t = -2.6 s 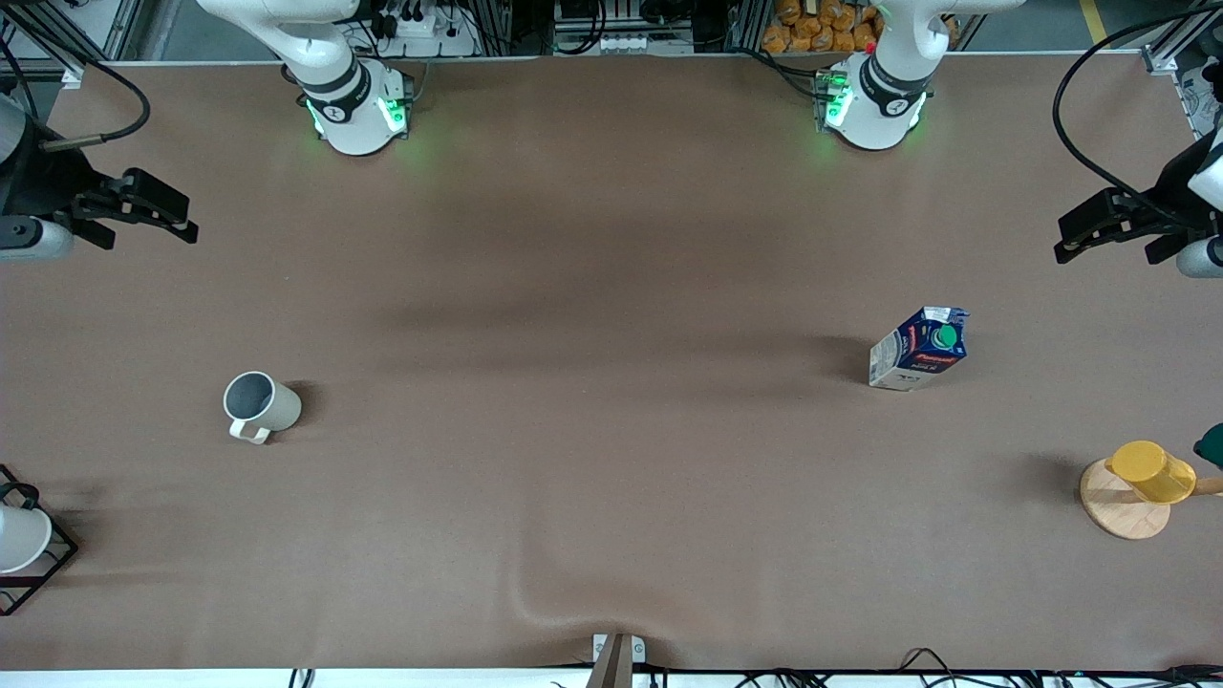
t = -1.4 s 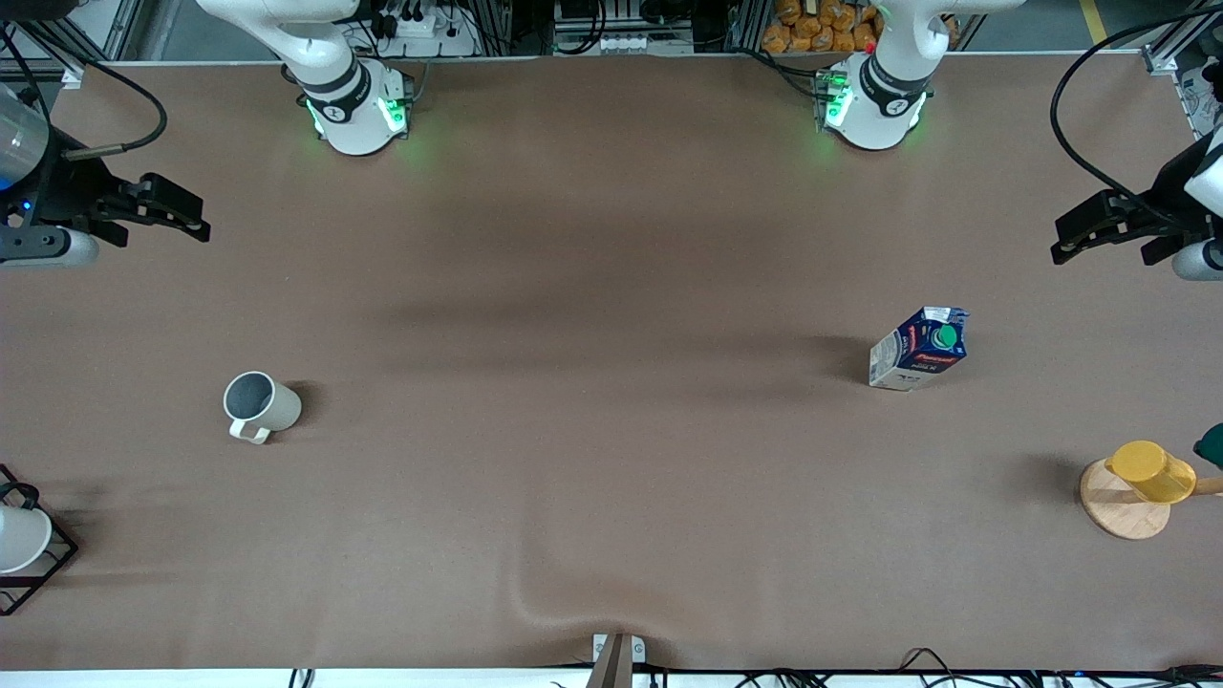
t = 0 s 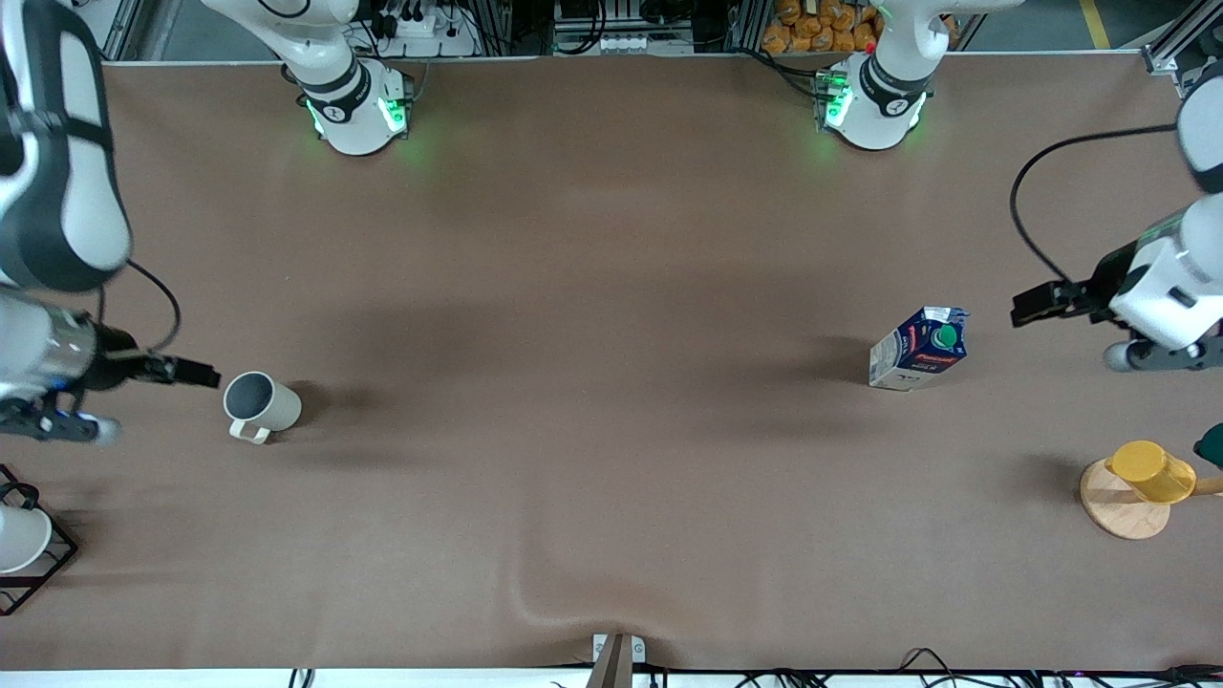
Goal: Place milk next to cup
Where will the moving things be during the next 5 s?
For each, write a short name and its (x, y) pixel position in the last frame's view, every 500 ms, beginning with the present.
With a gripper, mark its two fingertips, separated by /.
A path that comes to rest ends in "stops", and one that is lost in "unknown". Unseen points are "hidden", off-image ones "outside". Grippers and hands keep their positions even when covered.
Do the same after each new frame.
white mug: (262, 405) (262, 405) (265, 404) (270, 399) (271, 399) (272, 398) (277, 398) (288, 399) (294, 399) hidden hidden
robot's left gripper: (1017, 321)/(1088, 316) (972, 340)/(1034, 335) (946, 337)/(1004, 332) (936, 333)/(993, 331) (923, 340)/(979, 341) (915, 340)/(970, 346) (914, 338)/(962, 345) (925, 341)/(959, 346) (939, 345)/(975, 348) (926, 336)/(964, 339) (917, 332)/(955, 335)
robot's right gripper: (156, 375)/(214, 381) (183, 406)/(235, 409) (200, 389)/(251, 391) (249, 389)/(261, 389) (247, 399)/(250, 398) (223, 424)/(225, 420) (270, 426)/(271, 422) (283, 433)/(283, 428) (299, 433)/(298, 429) (301, 433)/(300, 429) (402, 413)/(401, 408)

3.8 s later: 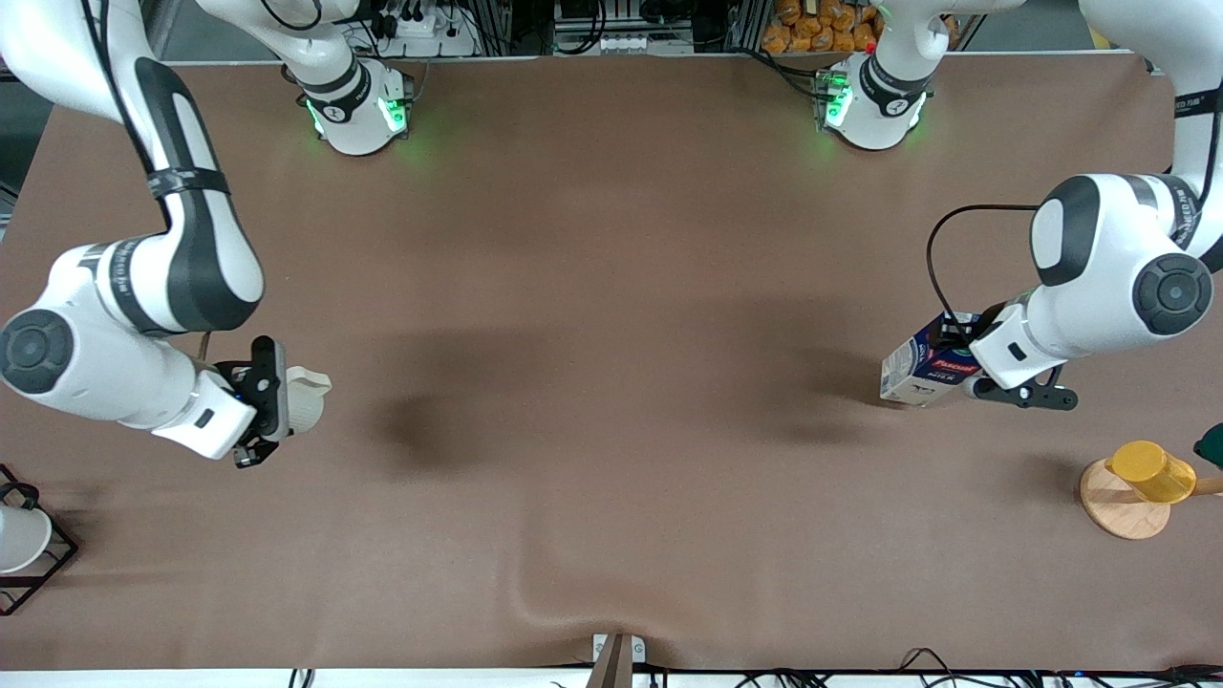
white mug: (294, 399) hidden hidden hidden hidden hidden hidden hidden (619, 315) stops
blue and white milk carton: (929, 361) (922, 356) (916, 351) (910, 346) (909, 345) (908, 345) (908, 344) (908, 344) (860, 327) (762, 283) (696, 245)
robot's left gripper: (935, 344)/(970, 348) (934, 342)/(971, 345) (922, 333)/(961, 335) (913, 330)/(951, 333) (911, 329)/(949, 331) (911, 329)/(949, 331) (911, 329)/(949, 331) (910, 329)/(948, 331) (859, 313)/(897, 314) (757, 269)/(794, 268) (676, 218)/(713, 214)
robot's right gripper: (285, 433)/(285, 428) (302, 433)/(301, 429) (325, 429)/(325, 425) (455, 400)/(455, 396) (564, 379)/(564, 375) (585, 350)/(587, 347) (601, 334)/(603, 331) (599, 347)/(620, 321) (555, 326)/(599, 295) (354, 372)/(420, 356) (189, 367)/(259, 368)

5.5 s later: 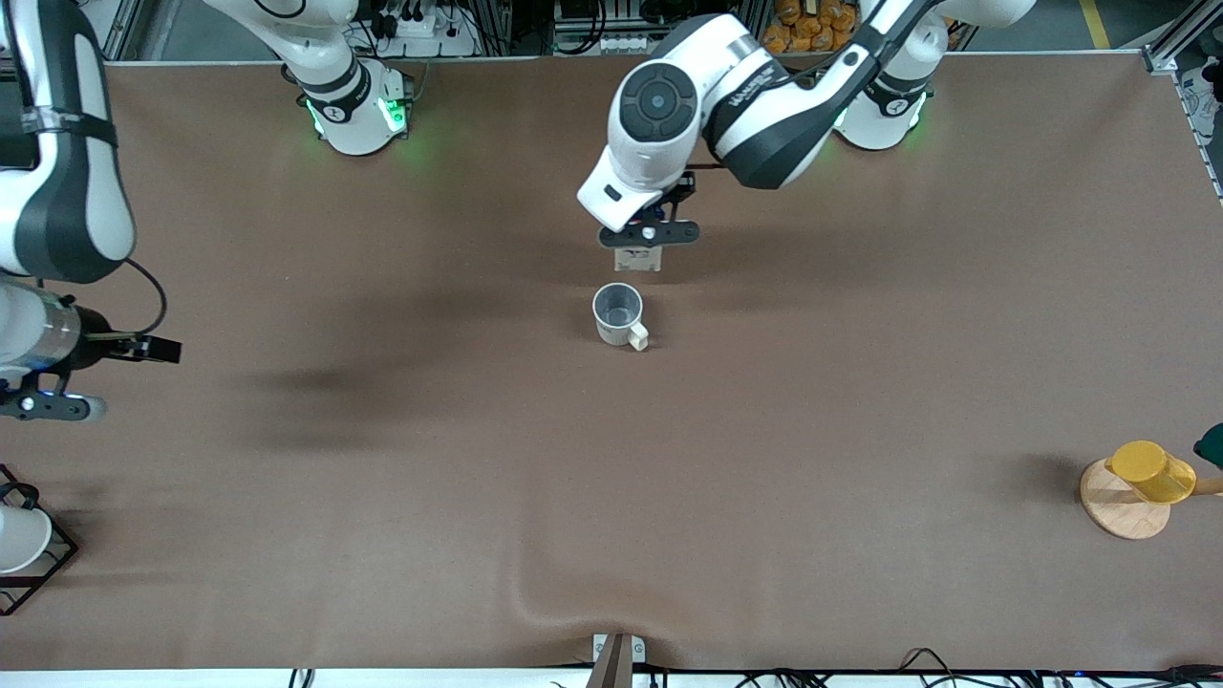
blue and white milk carton: (638, 231) (624, 241) (615, 249) stops
robot's left gripper: (620, 205)/(656, 203) (605, 224)/(639, 220) (601, 238)/(634, 234) (604, 244)/(637, 241) (600, 247)/(632, 244) (599, 250)/(631, 247) (597, 252)/(632, 248) (588, 254)/(641, 248) (612, 254)/(670, 244) (748, 312)/(808, 287) (823, 333)/(883, 302)
robot's right gripper: (106, 349)/(174, 356) (95, 361)/(159, 367) (129, 374)/(191, 377) (117, 361)/(184, 360) (122, 287)/(193, 275) (92, 234)/(165, 224) (91, 219)/(165, 221) (79, 225)/(156, 222) (61, 233)/(138, 232) (47, 234)/(128, 232) (79, 256)/(159, 251)

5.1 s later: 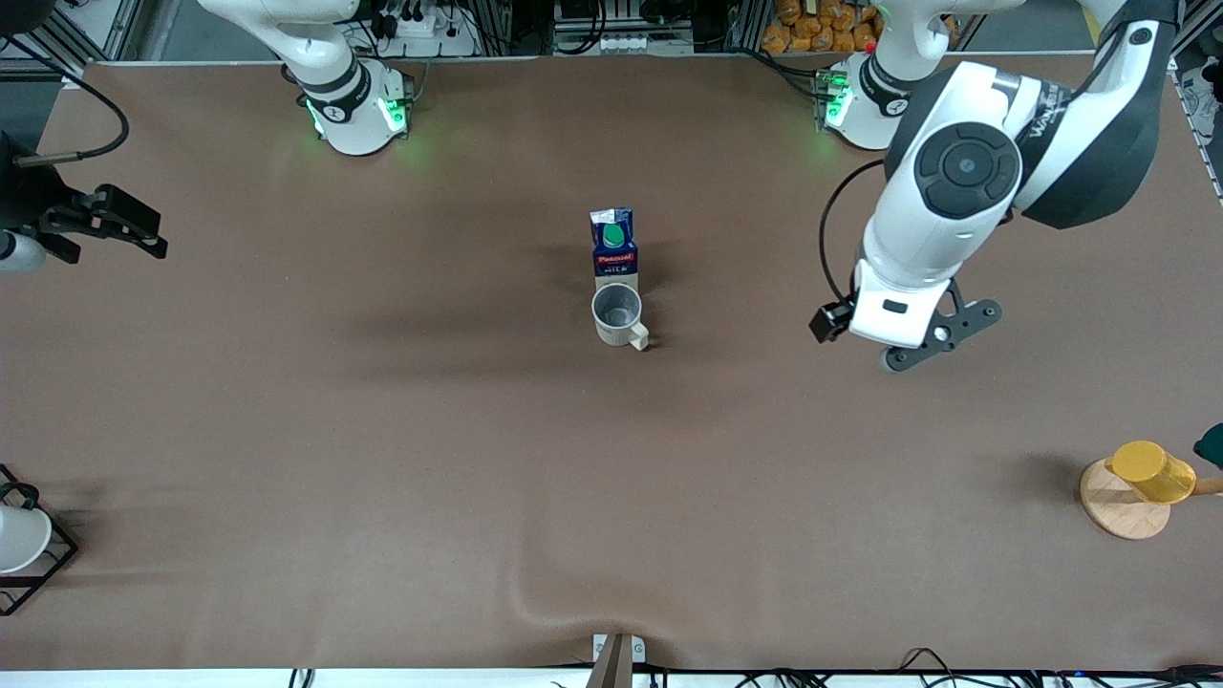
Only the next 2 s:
robot's left gripper: (834, 336)/(894, 304) (902, 347)/(965, 318) (977, 314)/(1051, 305) (1043, 269)/(1126, 270) (1058, 262)/(1142, 261)

